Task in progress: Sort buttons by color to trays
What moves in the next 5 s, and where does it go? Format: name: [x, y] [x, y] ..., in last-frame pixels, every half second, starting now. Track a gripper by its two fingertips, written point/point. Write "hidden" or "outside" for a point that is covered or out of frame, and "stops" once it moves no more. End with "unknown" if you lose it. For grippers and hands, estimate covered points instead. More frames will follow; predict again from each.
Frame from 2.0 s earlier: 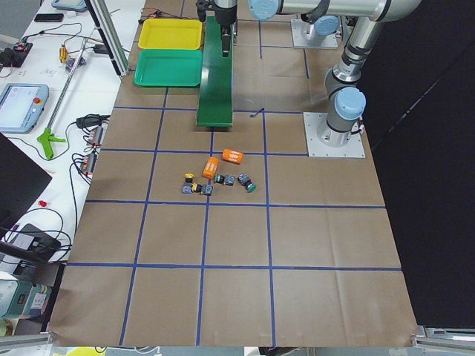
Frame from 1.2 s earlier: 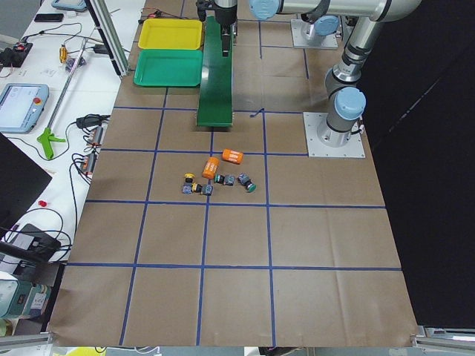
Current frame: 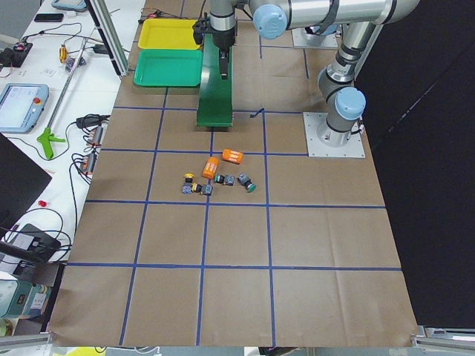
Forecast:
orange cylinder: [232, 156] [232, 156] [232, 156] [232, 154] [231, 151] [230, 148] [226, 128] [222, 111] [220, 104] [218, 100] hidden
robot's left gripper: [225, 81]/[227, 66] [231, 129]/[237, 111] [227, 152]/[234, 135] [224, 162]/[231, 146] [228, 164]/[234, 149] [228, 159]/[232, 151] [221, 134]/[227, 126] [217, 110]/[225, 104] [216, 102]/[226, 100] [213, 99]/[223, 98] [207, 99]/[225, 98]

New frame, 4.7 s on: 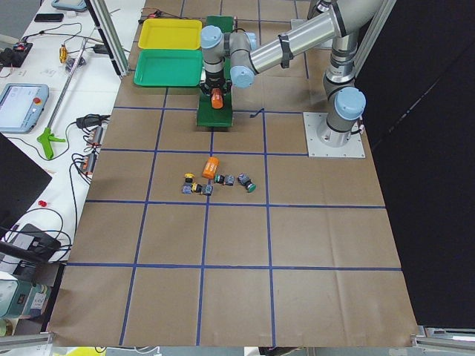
orange cylinder: [217, 99] hidden hidden hidden [218, 70] [218, 63] [218, 57] [219, 51] hidden hidden hidden
green push button: [246, 182] [246, 182] [246, 182] [246, 182] [246, 182] [246, 182] [244, 176] [234, 155] [221, 123] [211, 98] [213, 96]
robot's left gripper: [212, 99]/[223, 99] [204, 103]/[223, 101] [205, 137]/[224, 128] [226, 171]/[241, 157] [235, 182]/[250, 168] [238, 187]/[251, 175] [239, 183]/[246, 177] [227, 153]/[235, 149] [209, 111]/[217, 109] [209, 96]/[217, 96] [211, 96]/[222, 96]
robot's right gripper: outside outside outside outside [236, 7]/[220, 5] [234, 12]/[217, 8] [238, 14]/[221, 12] [243, 13]/[226, 13] stops

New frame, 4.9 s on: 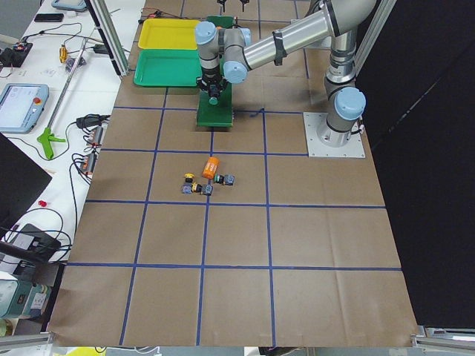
orange cylinder: hidden hidden [220, 24] [220, 19] [220, 14] [219, 11] [216, 11] [212, 11] hidden hidden hidden
green push button: [213, 96] hidden hidden hidden hidden [216, 67] [216, 60] [217, 53] hidden hidden hidden
green push button: [224, 179] [224, 179] [224, 179] [224, 179] [224, 179] [223, 177] [221, 168] [218, 159] [217, 129] [215, 97] [215, 95]
robot's left gripper: [212, 96]/[221, 96] [203, 96]/[222, 95] [198, 119]/[218, 114] [207, 161]/[224, 149] [218, 184]/[227, 167] [221, 188]/[228, 172] [222, 184]/[226, 176] [214, 160]/[220, 152] [207, 118]/[215, 113] [212, 99]/[221, 97] [211, 99]/[220, 99]
robot's right gripper: [244, 13]/[226, 13] [244, 14]/[226, 14] [244, 14]/[226, 14] [243, 15]/[226, 15] [242, 17]/[225, 18] [239, 28]/[222, 29] [231, 45]/[215, 44] [228, 52]/[212, 51] [224, 48]/[212, 46] [220, 40]/[213, 39] [211, 24]/[204, 22]

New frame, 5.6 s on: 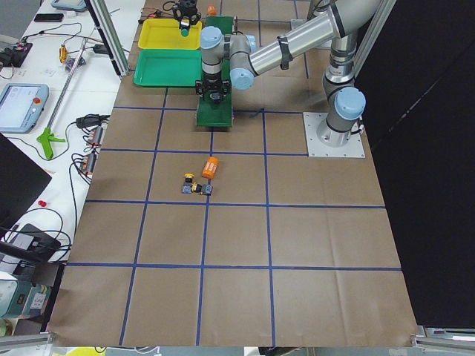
green push button: [185, 27] [184, 42] [184, 56] [183, 65] [183, 65] [183, 65] [183, 65] [183, 65] [183, 65] hidden hidden
green push button: [215, 94] [215, 88] [215, 81] [215, 74] [216, 67] [216, 60] [217, 54] [217, 47] [215, 38] [206, 37] [191, 40]
yellow push button: [202, 189] [202, 189] [202, 189] [202, 189] [202, 189] [202, 179] [201, 164] [200, 149] [204, 119] hidden hidden
robot's left gripper: [205, 100]/[222, 100] [195, 125]/[212, 121] [198, 165]/[213, 154] [191, 194]/[204, 179] [192, 196]/[205, 182] [198, 194]/[208, 180] [200, 188]/[206, 181] [198, 155]/[206, 149] [197, 114]/[206, 112] [209, 104]/[218, 103] [208, 100]/[223, 100]
robot's right gripper: [190, 32]/[182, 30] [186, 57]/[179, 56] [199, 50]/[182, 48] [220, 29]/[203, 28] [227, 29]/[210, 29] [224, 40]/[207, 39] [224, 48]/[208, 47] [226, 49]/[210, 50] [222, 44]/[212, 45] [218, 34]/[210, 34] [201, 28]/[193, 27]

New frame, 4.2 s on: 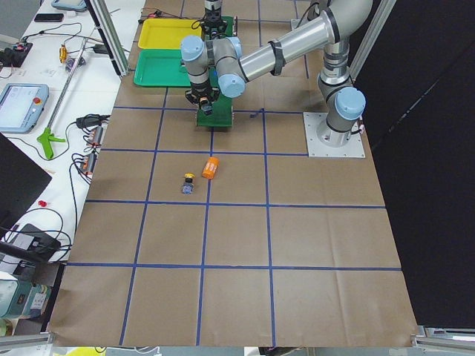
green push button: [215, 35] [200, 38] [185, 42] [170, 45] [170, 51] [171, 57] [171, 62] stops
yellow push button: [206, 106] hidden hidden hidden hidden hidden [218, 66] [218, 60] hidden hidden hidden
yellow push button: [188, 184] [188, 184] [188, 184] [188, 184] [188, 184] [188, 184] [187, 181] [185, 173] [191, 153] [202, 127] [213, 100]
robot's left gripper: [201, 108]/[211, 106] [212, 102]/[221, 102] [203, 103]/[222, 102] [188, 136]/[208, 130] [179, 167]/[200, 163] [174, 179]/[195, 178] [180, 182]/[191, 182] [181, 169]/[189, 168] [185, 130]/[193, 128] [201, 108]/[208, 107] [209, 98]/[218, 97]
robot's right gripper: [220, 42]/[213, 42] [213, 28]/[205, 28] [192, 33]/[184, 32] [176, 50]/[167, 48] [181, 47]/[165, 44] [205, 19]/[188, 20] [222, 19]/[205, 19] [225, 40]/[208, 39] [228, 50]/[212, 49] [226, 49]/[213, 48] [221, 41]/[214, 41]

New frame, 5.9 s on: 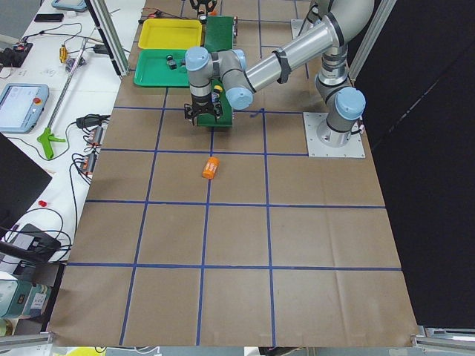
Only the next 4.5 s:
orange cylinder: [210, 168] [210, 168] [210, 168] [209, 163] [207, 156] [210, 130] [213, 104] [214, 96] [216, 89] [217, 80]
yellow push button: [203, 16] [196, 25] [189, 35] [187, 39] stops
yellow push button: [215, 93] [216, 86] [216, 79] [216, 72] [217, 66] hidden hidden hidden hidden [179, 7]
robot's left gripper: [195, 127]/[215, 125] [197, 154]/[217, 156] [200, 164]/[220, 167] [203, 168]/[214, 169] [204, 150]/[215, 151] [206, 119]/[216, 118] [210, 104]/[220, 104] [203, 99]/[222, 97] [199, 76]/[217, 67] [200, 53]/[210, 40]
robot's right gripper: [205, 19]/[197, 18] [191, 26]/[185, 25] [194, 28]/[181, 25] [207, 12]/[190, 11] [220, 14]/[203, 14] [227, 31]/[210, 31] [227, 49]/[210, 47] [224, 47]/[209, 45] [223, 40]/[213, 38] [220, 27]/[214, 26]

